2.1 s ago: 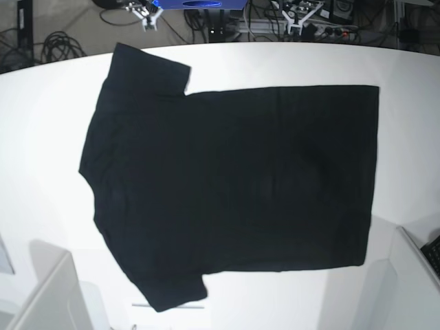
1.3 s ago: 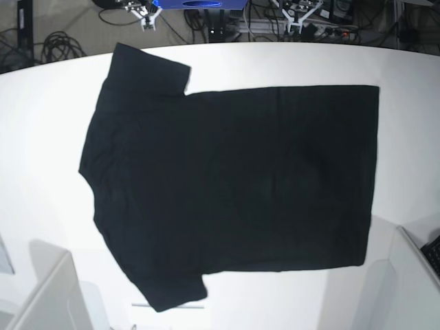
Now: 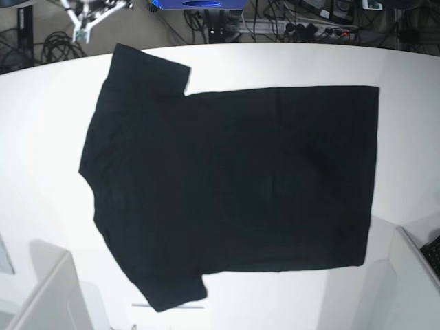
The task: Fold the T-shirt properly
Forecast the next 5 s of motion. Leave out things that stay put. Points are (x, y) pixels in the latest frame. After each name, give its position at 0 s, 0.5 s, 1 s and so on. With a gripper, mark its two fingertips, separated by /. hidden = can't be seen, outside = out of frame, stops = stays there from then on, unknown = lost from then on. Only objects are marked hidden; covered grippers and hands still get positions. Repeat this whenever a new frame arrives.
black T-shirt: (224, 177) (224, 177) (224, 177) (224, 177) (224, 176) (223, 173) (222, 171) (228, 156) (228, 160) (230, 185) (235, 188)
robot's left gripper: (362, 10)/(362, 10) (388, 57)/(388, 57) (404, 85)/(387, 87) (411, 79)/(390, 83) (391, 86)/(373, 91) (375, 100)/(359, 105) (367, 97)/(367, 97) (371, 72)/(370, 72) (374, 104)/(373, 104) (382, 132)/(382, 132) (379, 137)/(378, 137)
robot's right gripper: (93, 24)/(93, 24) (100, 84)/(100, 84) (95, 102)/(79, 93) (106, 94)/(91, 85) (116, 83)/(115, 82) (116, 82)/(115, 82) (114, 78)/(114, 78) (109, 71)/(109, 71) (106, 108)/(105, 108) (102, 152)/(101, 152) (114, 172)/(113, 172)

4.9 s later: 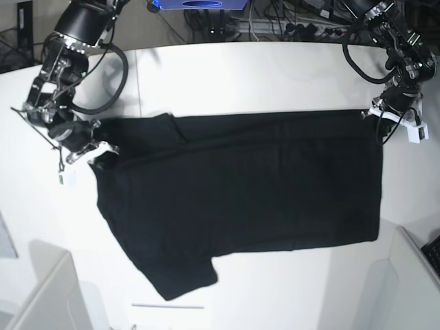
black T-shirt: (235, 188) (235, 190) (235, 191) (235, 191) (235, 191) (235, 191) (235, 191) (235, 191) (238, 176) (240, 148) (243, 130)
robot's left gripper: (378, 134)/(378, 134) (383, 141)/(382, 141) (373, 150)/(373, 150) (382, 156)/(376, 158) (425, 142)/(406, 155) (394, 102)/(380, 115) (387, 121)/(377, 136) (384, 127)/(378, 135) (388, 119)/(387, 120) (394, 93)/(393, 94) (397, 69)/(395, 69)
robot's right gripper: (109, 171)/(108, 170) (117, 183)/(116, 183) (118, 190)/(118, 190) (116, 191)/(108, 187) (77, 174)/(68, 164) (93, 132)/(86, 117) (93, 149)/(88, 133) (90, 145)/(88, 138) (89, 129)/(88, 128) (88, 92)/(88, 91) (88, 77)/(87, 76)

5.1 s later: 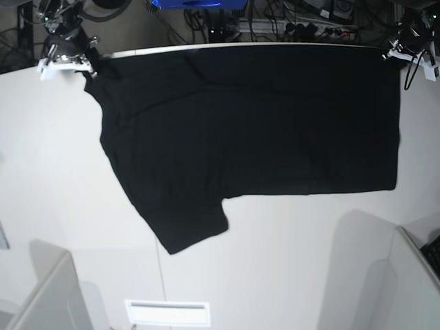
robot's left gripper: (396, 68)/(395, 69) (405, 67)/(390, 74) outside/(420, 128) (422, 160)/(398, 167) (413, 179)/(387, 183) (420, 173)/(394, 176) (413, 163)/(388, 168) (409, 183)/(386, 191) (398, 190)/(376, 199) (391, 189)/(390, 189) (399, 186)/(399, 186)
robot's right gripper: (88, 77)/(87, 76) (85, 89)/(78, 77) (70, 134)/(63, 123) (99, 198)/(88, 189) (133, 233)/(120, 225) (154, 230)/(138, 226) (148, 224)/(148, 224) (148, 224)/(148, 224) (149, 224)/(149, 224) stops

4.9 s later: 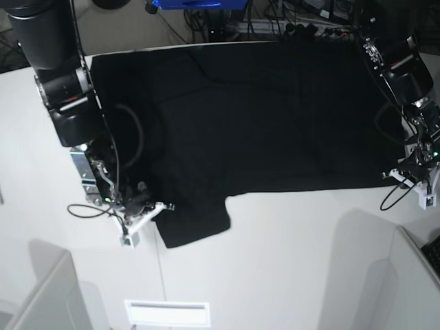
black T-shirt: (245, 124) (245, 122) (242, 115) (244, 109) (245, 103) (247, 97) (255, 90) (257, 86) (256, 85) (257, 87) (260, 95)
robot's left gripper: (401, 188)/(400, 188) (404, 179)/(403, 179) (413, 162)/(412, 162) (421, 155)/(420, 155) (420, 140)/(419, 140) (417, 129)/(416, 129) (426, 112)/(424, 111) (423, 94)/(422, 94) (414, 79)/(412, 78) (423, 82)/(413, 81) (401, 85)/(401, 85)
robot's right gripper: (155, 222)/(155, 222) (162, 223)/(162, 223) (152, 212)/(152, 212) (130, 195)/(130, 194) (124, 177)/(124, 176) (124, 146)/(124, 145) (120, 119)/(119, 119) (124, 96)/(124, 96) (127, 92)/(120, 86) (150, 99)/(150, 99) (152, 111)/(152, 111)

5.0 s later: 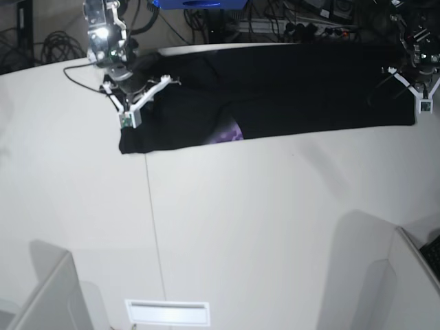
black T-shirt: (260, 95) (246, 142) (238, 144) (238, 144) (238, 144) (245, 143) (257, 141) (266, 142) (253, 141) (243, 141) (236, 141)
robot's left gripper: (401, 85)/(401, 85) (384, 139)/(384, 139) (392, 167)/(392, 167) (424, 136)/(418, 138) (404, 145)/(381, 153) (384, 147)/(372, 152) (386, 144)/(384, 145) (408, 144)/(405, 145) (376, 144)/(374, 144) (328, 145)/(325, 144) (291, 151)/(288, 150)
robot's right gripper: (152, 111)/(152, 111) (129, 150)/(129, 150) (124, 177)/(124, 177) (140, 162)/(140, 162) (141, 156)/(141, 156) (141, 155)/(141, 155) (141, 147)/(141, 147) (141, 142)/(141, 142) (145, 143)/(145, 143) stops

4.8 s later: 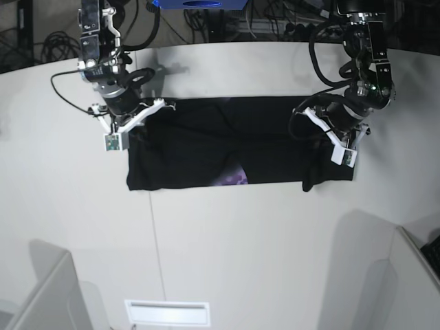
black T-shirt: (239, 141) (231, 142) (230, 142) (230, 142) (230, 142) (230, 142) (230, 142) (232, 141) (227, 144) (225, 146) (236, 147)
robot's left gripper: (307, 147)/(305, 146) (273, 152)/(270, 151) (274, 152)/(271, 151) (249, 147)/(225, 135) (367, 143)/(367, 143) (401, 121)/(401, 121) (400, 122)/(400, 122) (377, 126)/(377, 126) (338, 141)/(338, 141) (308, 156)/(308, 156) (302, 159)/(302, 159)
robot's right gripper: (145, 144)/(145, 144) (145, 146)/(144, 146) (144, 148)/(144, 148) (144, 148)/(144, 148) (122, 177)/(104, 166) (124, 164)/(110, 153) (152, 155)/(136, 147) (146, 147)/(145, 146) (140, 160)/(139, 159) (143, 168)/(141, 168) (178, 170)/(176, 170)

